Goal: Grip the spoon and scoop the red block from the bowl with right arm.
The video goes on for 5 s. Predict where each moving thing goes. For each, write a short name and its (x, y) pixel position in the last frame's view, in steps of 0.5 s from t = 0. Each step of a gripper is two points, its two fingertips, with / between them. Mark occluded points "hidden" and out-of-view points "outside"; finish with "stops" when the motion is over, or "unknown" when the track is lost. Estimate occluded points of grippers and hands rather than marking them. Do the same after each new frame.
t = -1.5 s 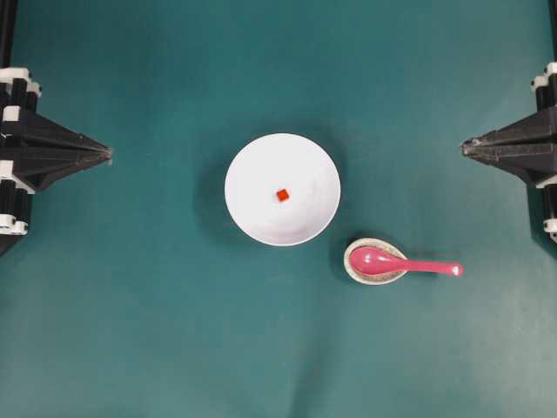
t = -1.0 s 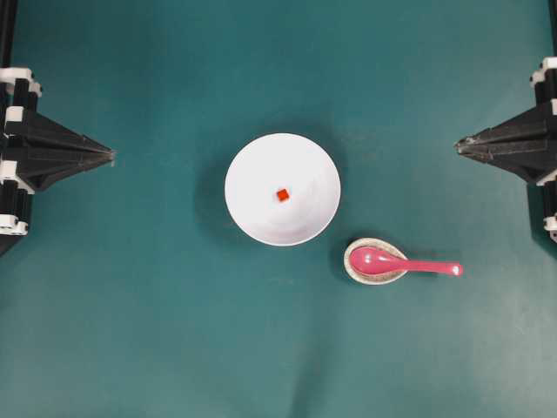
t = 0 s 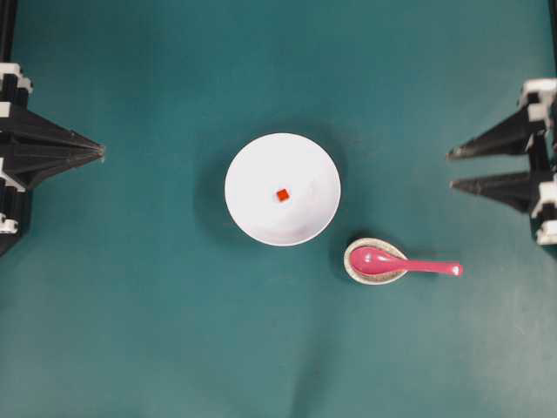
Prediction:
robot's right gripper: (459, 204)/(451, 148) (448, 255)/(439, 209) (438, 276)/(436, 234) (439, 286)/(439, 244) (436, 289)/(436, 247) (434, 288)/(435, 246) (432, 287)/(432, 244) (432, 291)/(431, 248) (431, 287)/(430, 250) (432, 284)/(431, 253) (438, 287)/(435, 255)

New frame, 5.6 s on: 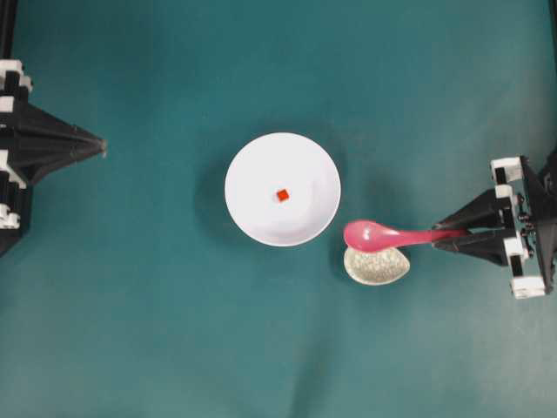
pink spoon: (398, 236) (373, 187) (344, 190) (316, 194) (320, 184) (316, 189) (302, 190) (286, 188) (270, 187) (279, 187) (289, 187)
small red block: (283, 195) (283, 195) (283, 195) (283, 195) (283, 195) (282, 194) (271, 193) (258, 191) (245, 189) (255, 188) (265, 187)
robot's right gripper: (440, 252)/(436, 219) (419, 203)/(416, 169) (382, 201)/(378, 168) (343, 206)/(340, 175) (351, 191)/(355, 161) (340, 200)/(344, 171) (317, 197)/(320, 168) (302, 194)/(305, 164) (295, 199)/(297, 169) (305, 203)/(309, 174) (319, 209)/(322, 179)

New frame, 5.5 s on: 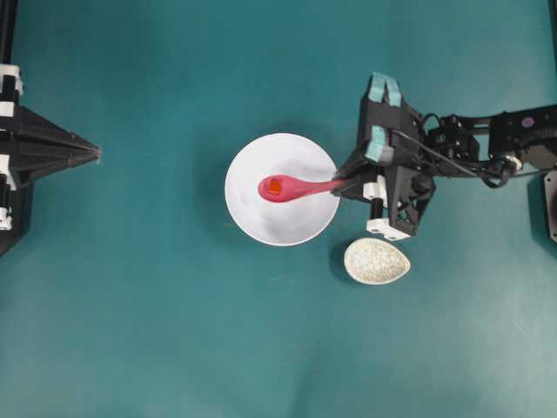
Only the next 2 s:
pink spoon: (298, 187) (293, 186) (293, 181) (297, 161) (298, 152)
small red block: (275, 185) (268, 184) (266, 180) (268, 161) (268, 151)
robot's left gripper: (93, 151)/(92, 159) (93, 151)/(92, 159) (93, 151)/(92, 159) (83, 146)/(83, 155) (76, 147)/(75, 155)
robot's right gripper: (332, 206)/(335, 176) (326, 208)/(328, 177) (336, 202)/(337, 168) (348, 177)/(349, 141) (347, 172)/(348, 135)

